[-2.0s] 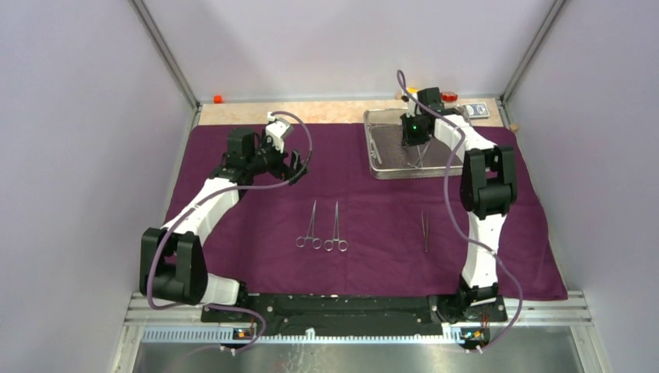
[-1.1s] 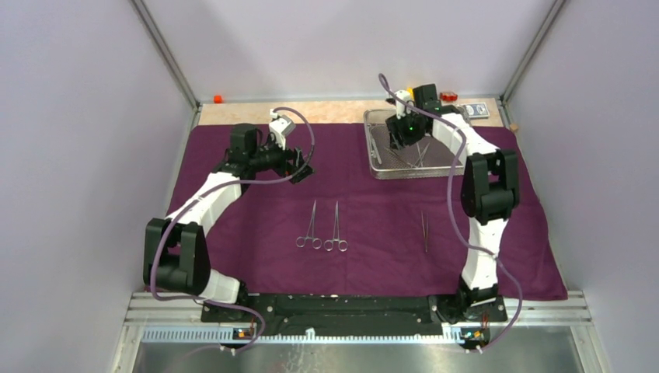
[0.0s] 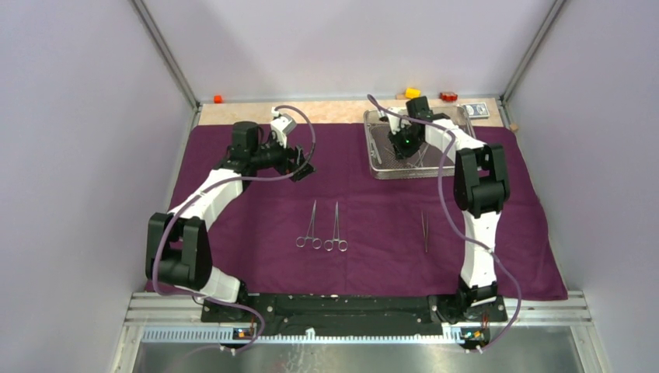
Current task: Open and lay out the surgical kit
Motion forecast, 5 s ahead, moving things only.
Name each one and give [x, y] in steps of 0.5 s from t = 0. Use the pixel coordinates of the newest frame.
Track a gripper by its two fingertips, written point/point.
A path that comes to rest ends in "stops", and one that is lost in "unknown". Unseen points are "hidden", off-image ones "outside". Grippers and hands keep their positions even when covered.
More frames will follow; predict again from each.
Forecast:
curved metal tweezers: [399, 156] [399, 148] [392, 131] [363, 155] [361, 158] [358, 160] [359, 166] [384, 204] [406, 236] [410, 238] [415, 240]
robot's left gripper: [299, 156]/[315, 169] [299, 151]/[316, 164] [307, 144]/[322, 155] [335, 142]/[342, 151] [347, 145]/[353, 151] [351, 148]/[352, 148] [363, 161]/[363, 161] [394, 217]/[394, 217] [409, 231]/[409, 231] [411, 233]/[413, 233] [411, 233]/[415, 232]
robot's right gripper: [397, 159]/[397, 158] [399, 149]/[399, 149] [394, 133]/[394, 133] [361, 158]/[361, 158] [353, 154]/[353, 154] [352, 157]/[352, 157] [371, 155]/[374, 153] [434, 137]/[441, 136] [444, 144]/[450, 144] stops

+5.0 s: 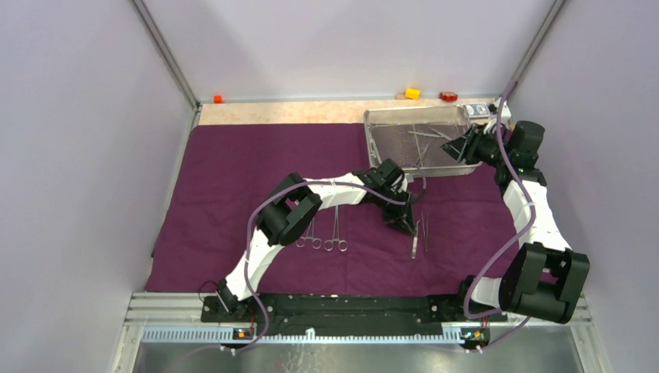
robot's left gripper: [411, 233]/[415, 232] [406, 233]/[413, 232] [412, 210]/[419, 213] [411, 215]/[418, 220] [413, 217]/[420, 222] [415, 216]/[420, 221] [417, 218]/[419, 219] [417, 225]/[417, 225] [413, 223]/[413, 223] [412, 215]/[412, 215] [421, 209]/[421, 209]
robot's right gripper: [441, 145]/[447, 144] [441, 152]/[447, 151] [445, 156]/[451, 155] [447, 156]/[453, 155] [447, 156]/[452, 155] [445, 159]/[451, 157] stops

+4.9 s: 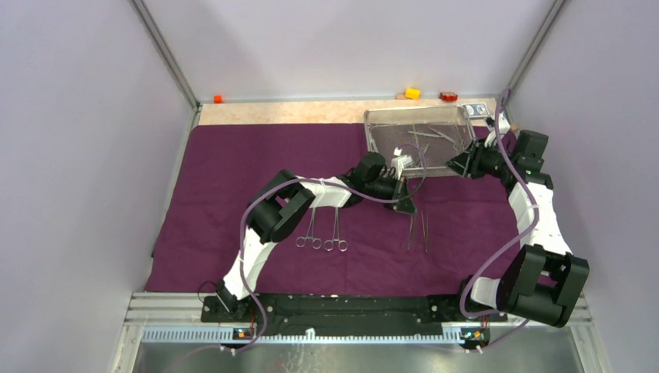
robot's left gripper: [418, 213]/[418, 213] [420, 213]/[420, 213] [417, 216]/[417, 216] [412, 219]/[412, 219] [409, 222]/[409, 222] [410, 221]/[410, 222] [420, 221]/[421, 223] [416, 225]/[416, 226] [416, 228]/[416, 229] [415, 229]/[415, 229] [411, 221]/[411, 221]

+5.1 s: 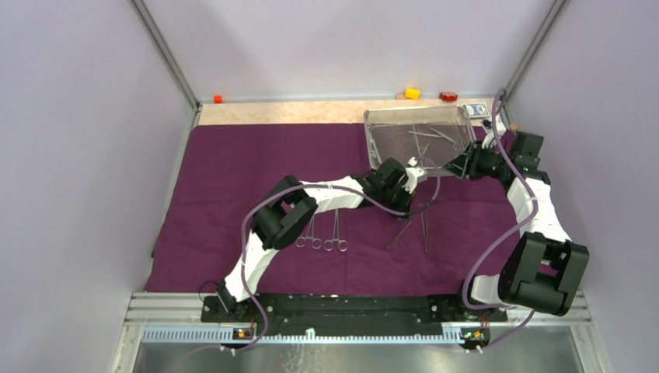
curved metal tweezers: [399, 234] [397, 232] [398, 228] [401, 218] [394, 199] [388, 185] [390, 180] [391, 180] [391, 180] [389, 183] [376, 192]
robot's left gripper: [409, 218]/[409, 218] [407, 216]/[407, 216] [406, 216]/[406, 216] [407, 210]/[407, 210] [401, 189]/[401, 189] [389, 175]/[389, 175] [389, 171]/[389, 171] [389, 170]/[389, 170] [385, 164]/[385, 164] [379, 155]/[384, 157] [362, 158]/[367, 183]
robot's right gripper: [444, 166]/[449, 165] [444, 166]/[449, 165] [444, 166]/[448, 166] [444, 166]/[448, 166] [427, 171]/[431, 169] [399, 182]/[406, 173] [388, 190]/[396, 175] [384, 185]/[389, 177] [386, 182]/[386, 182] [384, 187]/[384, 187] [372, 191]/[372, 191]

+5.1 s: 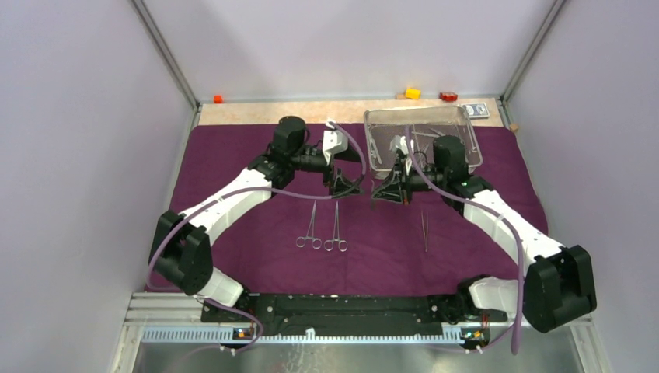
curved metal tweezers: [373, 195] [369, 209] [368, 218] [368, 220] [369, 221] [370, 214] [373, 206] [378, 199] [376, 187] stops
robot's left gripper: [364, 161]/[365, 190] [376, 174]/[368, 200] [376, 190]/[365, 212] [370, 206]/[366, 212] [366, 209]/[365, 211] [366, 210]/[366, 210] [367, 201]/[367, 201] [367, 191]/[367, 191] [366, 178]/[366, 178] stops
robot's right gripper: [371, 194]/[371, 194] [364, 210]/[364, 210] [365, 217]/[365, 217] [365, 219]/[365, 219] [365, 219]/[365, 219] [365, 219]/[365, 217] [366, 213]/[366, 204] [372, 203]/[376, 186] [375, 192]/[382, 176] [374, 190]/[381, 174] [374, 186]/[375, 182]

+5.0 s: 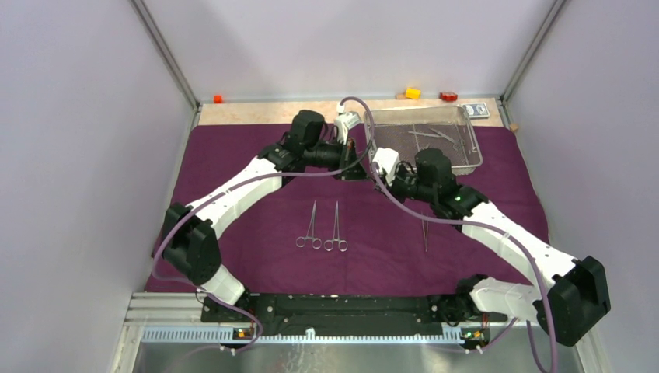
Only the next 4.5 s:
curved metal tweezers: [376, 182] [377, 181] [375, 193] stops
robot's left gripper: [370, 178]/[370, 178] [359, 164]/[366, 172] [357, 161]/[361, 184] [368, 169]/[367, 190] [374, 175]/[373, 193] [373, 173]/[373, 192] [371, 171]/[371, 191] [372, 174]/[372, 192] [374, 183]/[374, 188] [373, 186]/[373, 187]
robot's right gripper: [374, 185]/[375, 182] [374, 183]/[374, 182] [369, 194]/[369, 193] [367, 200]/[367, 200] [368, 196]/[368, 195] stops

